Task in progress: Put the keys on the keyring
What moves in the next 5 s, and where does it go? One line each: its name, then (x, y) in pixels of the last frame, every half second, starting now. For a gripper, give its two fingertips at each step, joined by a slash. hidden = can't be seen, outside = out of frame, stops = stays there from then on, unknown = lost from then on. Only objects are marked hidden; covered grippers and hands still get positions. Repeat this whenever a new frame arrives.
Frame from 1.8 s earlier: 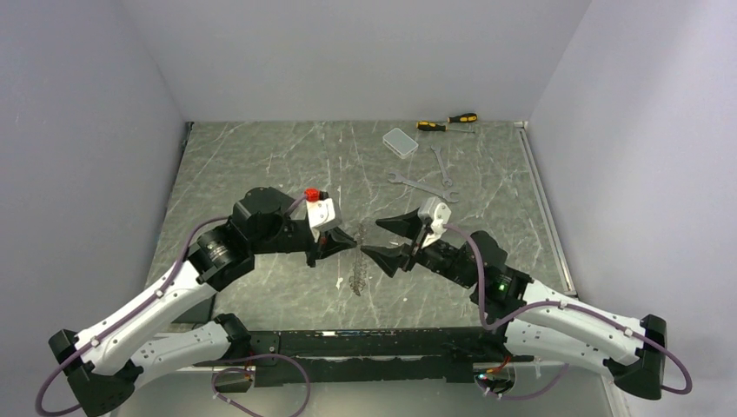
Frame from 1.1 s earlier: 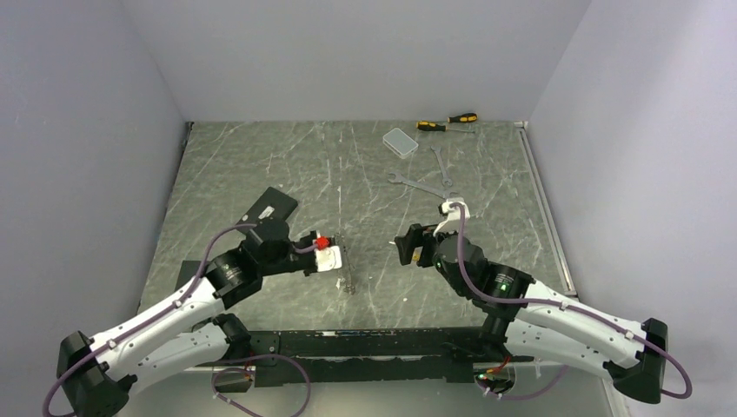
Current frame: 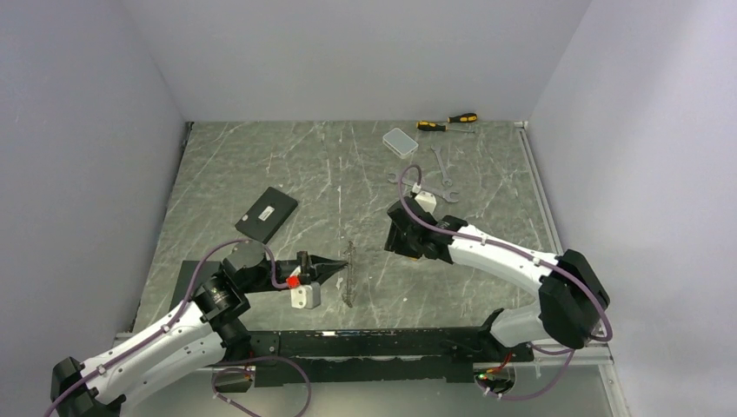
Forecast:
yellow-headed key: (404, 250) (404, 250) (404, 250) (404, 250) (401, 246) (394, 239) (390, 250) (376, 262) (371, 268) (370, 267) (366, 273)
robot's right gripper: (388, 245)/(401, 248) (397, 249)/(407, 252) (400, 248)/(410, 251) (402, 249)/(409, 250) (404, 244)/(404, 245) (398, 232)/(399, 232) (386, 237)/(386, 237) (374, 255)/(374, 255) (371, 259)/(371, 259) (368, 258)/(368, 258) (365, 268)/(365, 267)

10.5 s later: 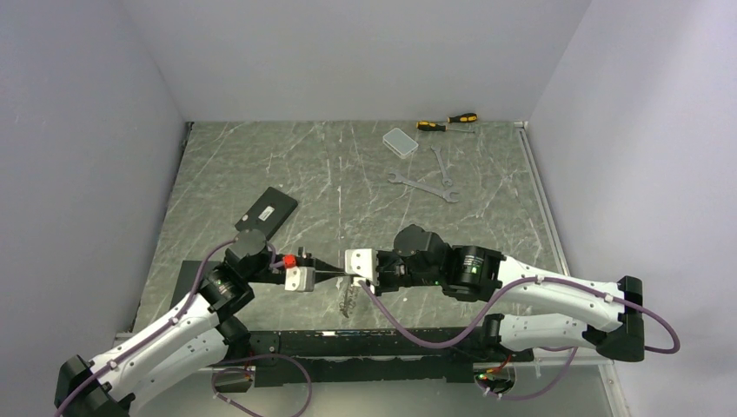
large metal keyring with small rings: (348, 285) (350, 282) (349, 277) (350, 275) (351, 275) (351, 275) (351, 275) (352, 274) (355, 276) (359, 276) (361, 277)
robot's left gripper: (349, 272)/(349, 272) (349, 268)/(349, 268) (349, 263)/(349, 263) (349, 262)/(349, 262) (350, 264)/(350, 264) (350, 264)/(350, 264) (350, 263)/(350, 263) (350, 262)/(350, 263) (352, 251)/(351, 261) stops
robot's right gripper: (355, 274)/(355, 274) (357, 271)/(357, 271) (358, 274)/(358, 269) (362, 281)/(364, 263) (353, 268)/(357, 255) (352, 264)/(355, 256) (353, 262)/(353, 261) (353, 263)/(354, 262) (356, 263)/(356, 263) (362, 263)/(362, 263) (362, 261)/(362, 261)

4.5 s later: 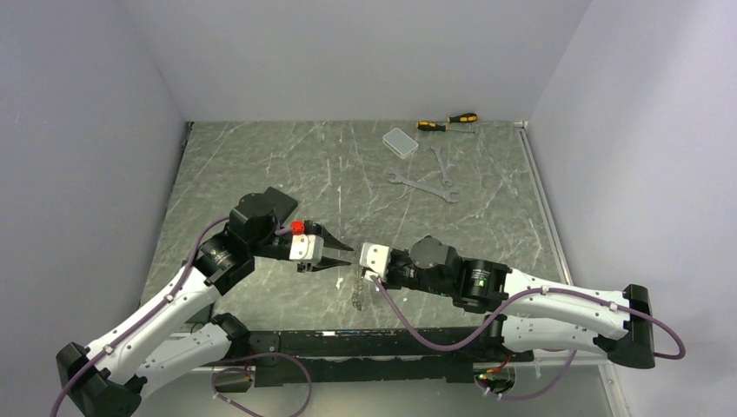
yellow-headed key: (363, 270) hidden hidden hidden hidden hidden (365, 261) (363, 261) (361, 259) (361, 255) (364, 250)
robot's left gripper: (352, 250)/(350, 262) (352, 254)/(351, 264) (359, 257)/(358, 266) (360, 257)/(359, 265) (360, 261)/(360, 261) (360, 259)/(360, 259) (359, 257)/(359, 257) (358, 258)/(358, 258) (357, 257)/(357, 257) (358, 255)/(358, 255) (359, 247)/(359, 247)
robot's right gripper: (362, 263)/(362, 262) (362, 262)/(362, 261) (361, 262)/(361, 261) (360, 261)/(360, 260) (361, 260)/(361, 259) (360, 260)/(362, 254) (361, 261)/(367, 245) (363, 260)/(366, 250) (360, 258)/(362, 253) (360, 254)/(360, 253) (362, 248)/(362, 248)

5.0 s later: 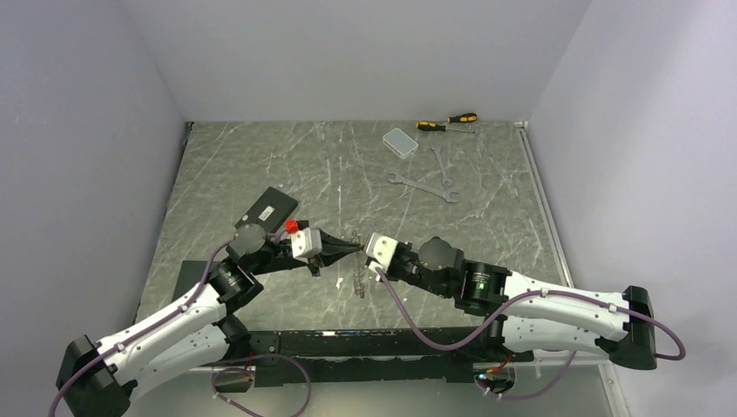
robot's right gripper: (362, 248)/(362, 247) (361, 244)/(362, 244) (365, 255)/(372, 237) (368, 259)/(379, 235) (362, 258)/(368, 242) (359, 257)/(363, 247) (357, 259)/(361, 249) (356, 259)/(359, 249) (355, 257)/(358, 250) (358, 254)/(358, 254) (358, 259)/(358, 258)

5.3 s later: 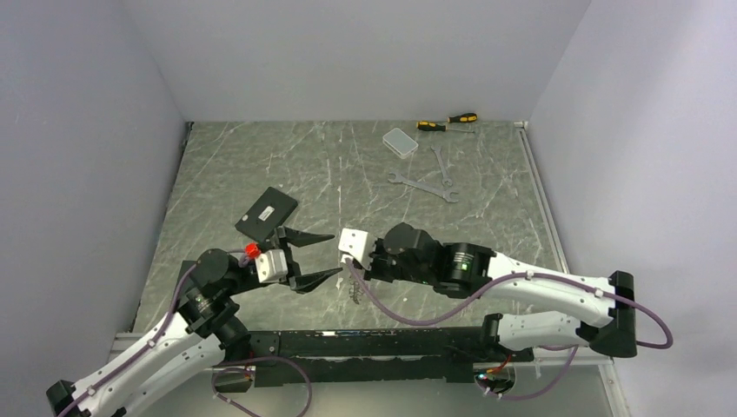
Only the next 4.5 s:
robot's left gripper: (334, 237)/(342, 266) (336, 251)/(339, 270) (349, 255)/(350, 269) (360, 257)/(360, 266) (364, 260)/(363, 265) (366, 264)/(366, 264) (368, 261)/(368, 261) (368, 256)/(368, 256) (367, 253)/(367, 253) (366, 249)/(366, 249)
robot's right gripper: (360, 258)/(360, 258) (361, 260)/(361, 260) (367, 262)/(368, 262) (369, 262)/(369, 262) (368, 262)/(368, 262) (367, 264)/(367, 263) (369, 261)/(369, 260) (370, 260)/(373, 246) (375, 257)/(380, 243) (372, 251)/(374, 246)

